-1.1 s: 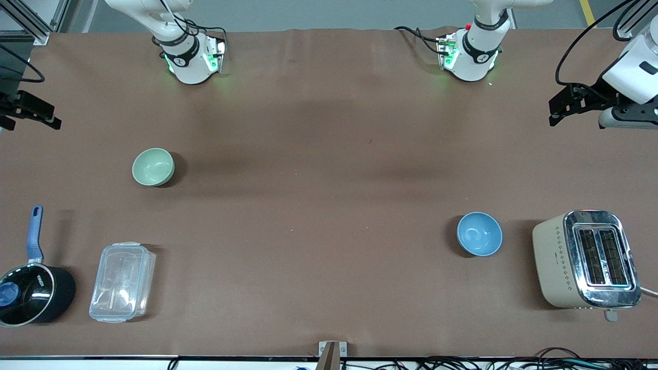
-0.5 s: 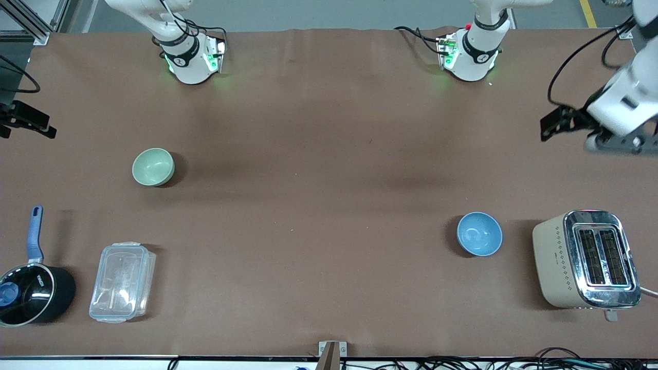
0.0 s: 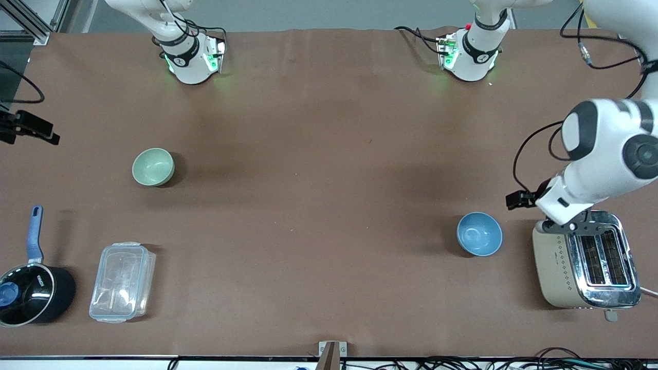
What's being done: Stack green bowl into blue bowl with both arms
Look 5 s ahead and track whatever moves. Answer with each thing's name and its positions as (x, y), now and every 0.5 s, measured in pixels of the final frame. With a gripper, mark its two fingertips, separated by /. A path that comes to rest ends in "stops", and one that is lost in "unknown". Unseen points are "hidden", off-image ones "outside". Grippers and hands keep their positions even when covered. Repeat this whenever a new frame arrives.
green bowl: (153, 168) (153, 168) (153, 168) (153, 168) (155, 169) (156, 170) (158, 172) (215, 175) (269, 178) (286, 178) (304, 179)
blue bowl: (479, 234) (479, 234) (479, 234) (474, 236) (432, 222) (377, 204) (323, 186) stops
robot's left gripper: (511, 207)/(545, 208) (493, 226)/(522, 227) (492, 235)/(504, 235) (497, 240)/(499, 240) (442, 215)/(444, 214) (370, 190)/(371, 189) (337, 180)/(339, 179) (336, 192)/(354, 185) (425, 203)/(456, 192) (509, 168)/(548, 162) (547, 138)/(590, 135)
robot's right gripper: (16, 140)/(57, 141) (48, 166)/(78, 164) (91, 169)/(116, 168) (111, 169)/(134, 168) (131, 169)/(147, 169) (141, 171)/(142, 171) (143, 171)/(144, 171) (196, 170)/(197, 171) (255, 171)/(256, 171) (282, 166)/(283, 167) (297, 168)/(298, 169)

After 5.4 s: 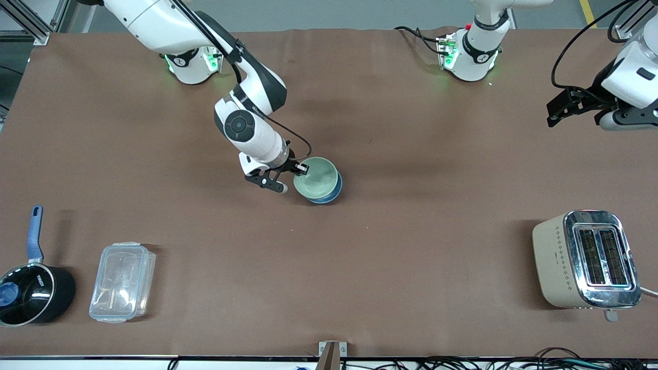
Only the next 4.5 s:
robot's left gripper: (551, 123)/(594, 121) (536, 123)/(578, 123) (538, 123)/(580, 123) stops
robot's right gripper: (298, 172)/(299, 173) (301, 178)/(302, 178) (305, 172)/(306, 172) (301, 173)/(302, 173) (302, 174)/(303, 175) (291, 177)/(303, 182) (219, 176)/(249, 184) (141, 169)/(177, 172) (76, 146)/(113, 150) (9, 116)/(53, 121)

